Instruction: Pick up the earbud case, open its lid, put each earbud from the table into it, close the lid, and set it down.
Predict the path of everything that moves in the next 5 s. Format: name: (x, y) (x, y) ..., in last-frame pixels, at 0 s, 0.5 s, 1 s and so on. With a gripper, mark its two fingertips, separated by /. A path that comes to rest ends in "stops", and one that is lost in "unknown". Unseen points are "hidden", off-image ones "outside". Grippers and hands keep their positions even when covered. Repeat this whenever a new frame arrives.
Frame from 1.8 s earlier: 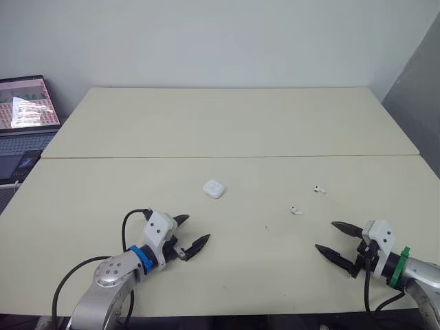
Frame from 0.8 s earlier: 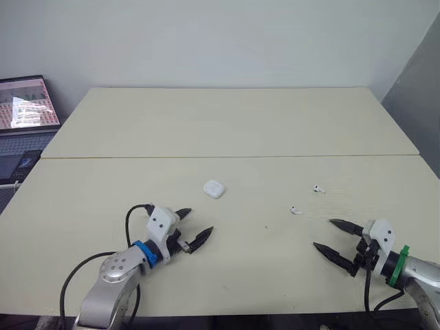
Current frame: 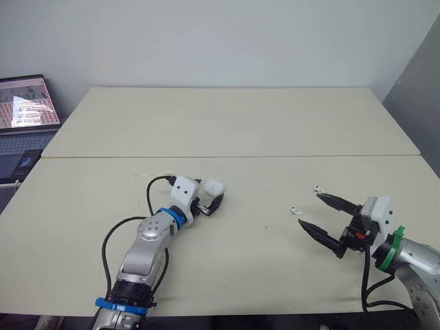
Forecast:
white earbud case: (214, 189) (214, 189) (247, 178) (274, 170) (276, 175) (276, 176) (275, 176) (274, 181) (270, 209) (268, 226) (268, 227)
left gripper: (201, 179)/(224, 193) (206, 181)/(228, 195) (240, 169)/(260, 186) (268, 159)/(286, 179) (271, 163)/(288, 185) (270, 164)/(289, 186) (266, 169)/(285, 193) (263, 179)/(280, 205) (267, 202)/(273, 231) (267, 218)/(269, 243) (266, 222)/(271, 238)
right gripper: (316, 195)/(298, 219) (317, 197)/(299, 222) (308, 186)/(291, 201) (298, 177)/(284, 183) (284, 175)/(278, 177) (285, 175)/(280, 177) (284, 175)/(280, 177) (283, 180)/(279, 182) (280, 203)/(276, 211) (278, 217)/(274, 228) (276, 218)/(272, 232)

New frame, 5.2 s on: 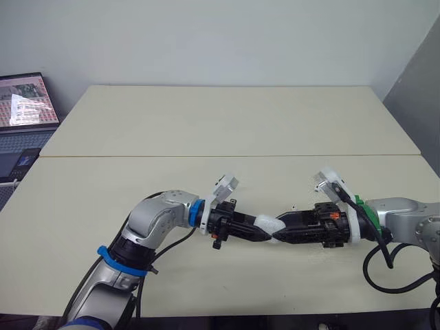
white earbud case: (269, 228) (269, 221) (266, 218) (250, 218) (248, 207) (245, 202) (241, 207) (241, 210) (243, 211) stops
white earbud: (296, 210) (296, 210) (296, 210) hidden (296, 210) (295, 213) (324, 247) (333, 257) (335, 258) (336, 259) (334, 256)
left gripper: (267, 222)/(272, 238) (267, 217)/(272, 230) (264, 215)/(269, 228) (248, 217)/(254, 228) (247, 208)/(253, 218) (244, 204)/(251, 213) (240, 208)/(246, 218) (240, 210)/(246, 220) stops
right gripper: (276, 219)/(272, 235) (280, 202)/(273, 228) (279, 189)/(270, 215) (296, 186)/(284, 208) (296, 195)/(286, 217) (292, 208)/(289, 218) (318, 243)/(320, 252) (327, 248)/(328, 263) (330, 244)/(330, 266) (332, 243)/(334, 270) (331, 243)/(337, 270)

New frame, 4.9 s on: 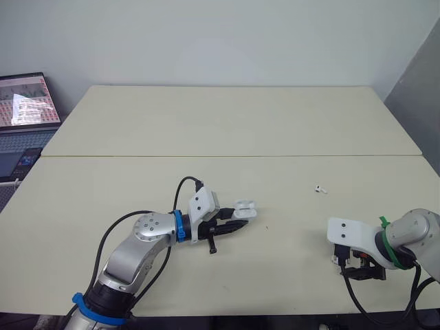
white earbud case: (245, 210) (246, 207) (247, 205) (253, 185) (266, 152) (266, 152) (265, 153) (259, 159) (251, 169) (247, 177) (246, 177)
white earbud: (336, 259) (325, 244) (313, 229) (300, 189) (283, 138) (273, 145) (266, 151) (260, 158) (250, 171) (246, 179) (244, 179)
white earbud: (319, 189) hidden hidden hidden hidden hidden hidden hidden (319, 189) (317, 189) (317, 205)
left gripper: (243, 211)/(249, 221) (244, 208)/(250, 218) (245, 206)/(252, 216) (251, 186)/(259, 194) (263, 154)/(274, 160) (264, 154)/(274, 161) (263, 156)/(273, 163) (258, 160)/(268, 167) (250, 170)/(260, 175) (245, 177)/(255, 183) (244, 178)/(254, 184)
right gripper: (333, 245)/(340, 274) (322, 234)/(325, 254) (311, 222)/(311, 234) (298, 185)/(295, 191) (284, 134)/(277, 137) (275, 141)/(268, 144) (270, 147)/(261, 150) (290, 149)/(273, 155) (320, 161)/(300, 172) (318, 183)/(305, 192) (314, 202)/(311, 208)

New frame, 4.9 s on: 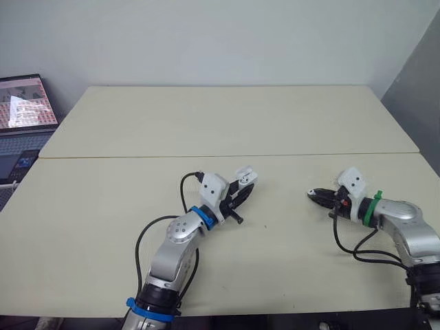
white earbud: (313, 192) (329, 256) (333, 249) (333, 249) (333, 250) (334, 252) (335, 252) (334, 249) (333, 245) (330, 242) (317, 240)
right gripper: (312, 189)/(307, 195) (324, 252)/(327, 262) (323, 235)/(333, 258) (327, 234)/(334, 259) (331, 233)/(336, 260) (329, 240)/(331, 257) (329, 244)/(332, 251) (331, 243)/(335, 250) (333, 242)/(337, 249) (334, 241)/(338, 248) (330, 238)/(333, 249)

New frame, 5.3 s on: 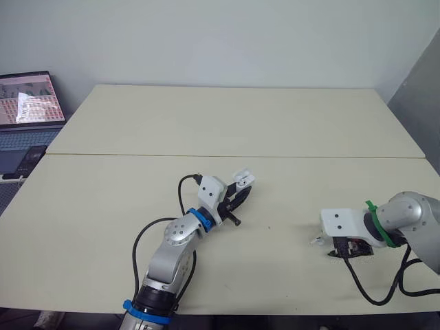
white earbud: (317, 240) (317, 239) (326, 243) (346, 252) (349, 253) (349, 253) (349, 253) (349, 253) (346, 253) (338, 253) (335, 254)
right gripper: (324, 230)/(327, 254) (317, 235)/(319, 245) (326, 238)/(331, 247) (341, 247)/(347, 251) (344, 229)/(357, 256) (354, 224)/(352, 250) (356, 237)/(352, 245) (357, 246)/(355, 249) (351, 247)/(350, 250) (343, 250)/(341, 253) (337, 254)/(335, 257)

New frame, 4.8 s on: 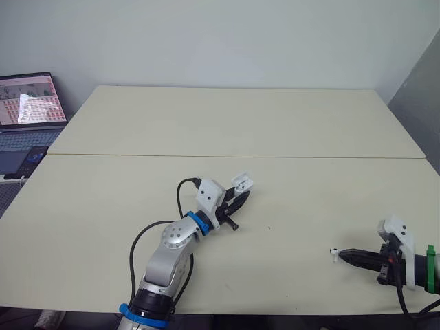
white earbud case: (242, 184) (242, 184) (242, 184) (242, 184) (242, 184) (242, 184) (241, 183) (241, 183) (241, 183) (241, 184) (247, 174)
white earbud: (241, 186) (241, 186) (241, 186) (241, 186) (241, 186) (241, 186) (240, 185) (240, 185) (240, 185) (240, 186) (245, 176)
white earbud: (335, 254) (335, 253) (336, 253) (337, 253) (339, 252) (340, 252) (341, 253) (341, 253) (335, 246) (314, 230) (277, 151)
left gripper: (241, 185)/(250, 191) (241, 185)/(250, 191) (241, 185)/(250, 191) (241, 185)/(250, 191) (241, 185)/(250, 191) (240, 185)/(250, 191) (240, 184)/(250, 190) (239, 184)/(249, 190) (239, 184)/(249, 190) (239, 184)/(248, 190) (245, 175)/(255, 180)
right gripper: (340, 252)/(338, 255) (331, 259)/(329, 261) (331, 259)/(329, 262) (338, 255)/(336, 259) (344, 252)/(343, 255) (356, 247)/(355, 263) (337, 229)/(345, 262) (333, 232)/(337, 261) (331, 240)/(333, 250) (311, 225)/(313, 234) (276, 146)/(270, 153)

